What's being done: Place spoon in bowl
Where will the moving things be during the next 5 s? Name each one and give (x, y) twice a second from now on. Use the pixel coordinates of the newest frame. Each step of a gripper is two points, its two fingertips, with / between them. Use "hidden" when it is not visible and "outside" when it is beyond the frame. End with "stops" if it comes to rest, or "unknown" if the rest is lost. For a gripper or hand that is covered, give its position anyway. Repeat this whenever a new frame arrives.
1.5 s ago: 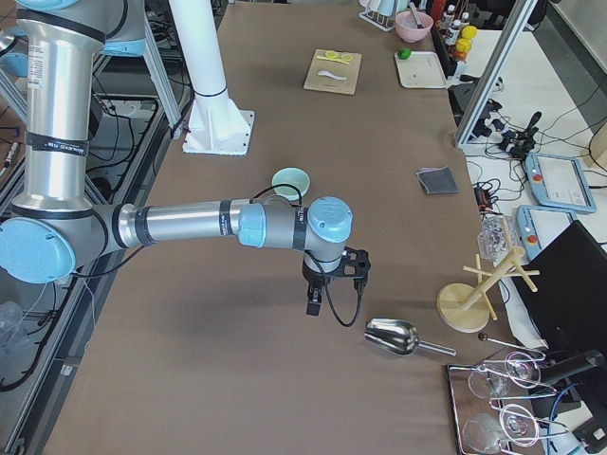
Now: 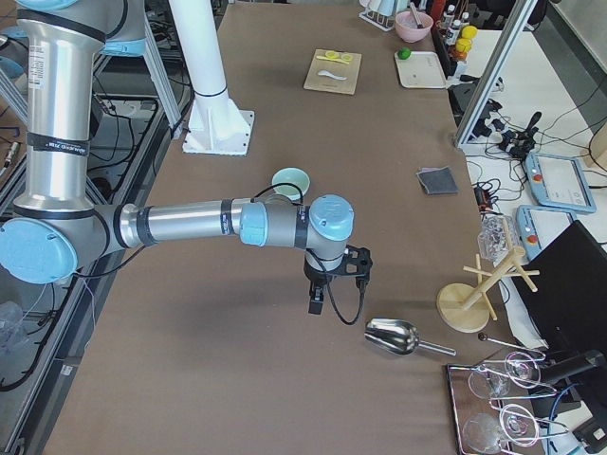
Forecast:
mint green bowl: (290, 184) (290, 184) (290, 184) (290, 184) (290, 184) (290, 184) (297, 171) (306, 152) (315, 134) (324, 123) (332, 113)
right gripper: (314, 314)/(316, 309) (324, 269)/(325, 264) (334, 224)/(333, 220) (330, 196)/(329, 192) (316, 193)/(315, 189) (308, 201)/(307, 195) (308, 189)/(307, 184) (311, 169)/(310, 165) (314, 150)/(314, 146) (322, 138)/(322, 135) (330, 127)/(330, 124)

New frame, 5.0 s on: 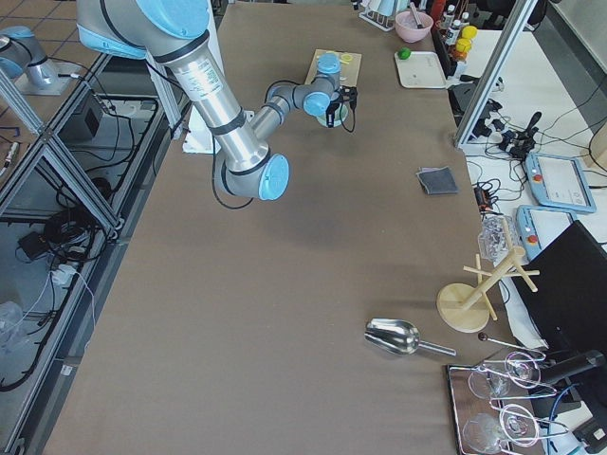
white spoon: (331, 75) (331, 75) (331, 75) (331, 75) (331, 75) (331, 75) (331, 75) (331, 75) (339, 74) (347, 74) (350, 84)
right gripper: (330, 127)/(330, 124) (337, 132)/(337, 129) (344, 136)/(344, 133) (351, 141)/(351, 137) (362, 157)/(361, 154) (366, 168)/(365, 164) (366, 173)/(365, 169) (365, 178)/(365, 174) (365, 179)/(365, 176) (364, 181)/(364, 177) (367, 189)/(368, 186)
left gripper: outside outside outside (345, 43)/(346, 40) (337, 58)/(338, 54) (331, 68)/(332, 64) (327, 74)/(328, 70) (323, 80)/(324, 75) (331, 78)/(332, 74) (340, 77)/(340, 73) (342, 85)/(342, 81)

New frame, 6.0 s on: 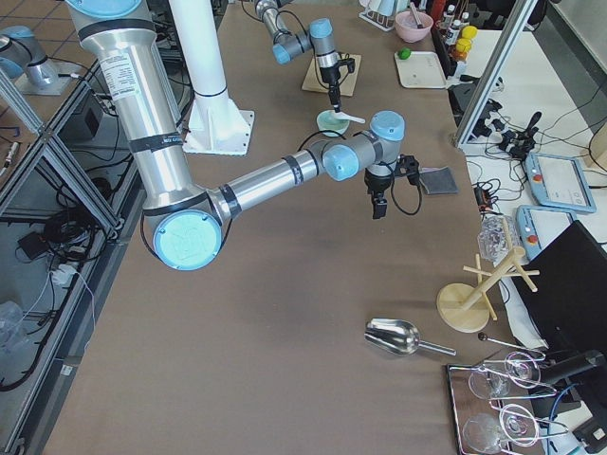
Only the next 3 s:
right gripper: (377, 219)/(381, 215) (376, 230)/(380, 227) (375, 242)/(379, 238) (366, 265)/(369, 261) (352, 291)/(355, 286) (344, 298)/(346, 293) (335, 304)/(337, 300)
left gripper: (337, 115)/(338, 111) (350, 83)/(351, 79) (364, 51)/(364, 48) (368, 40)/(368, 37) outside outside outside

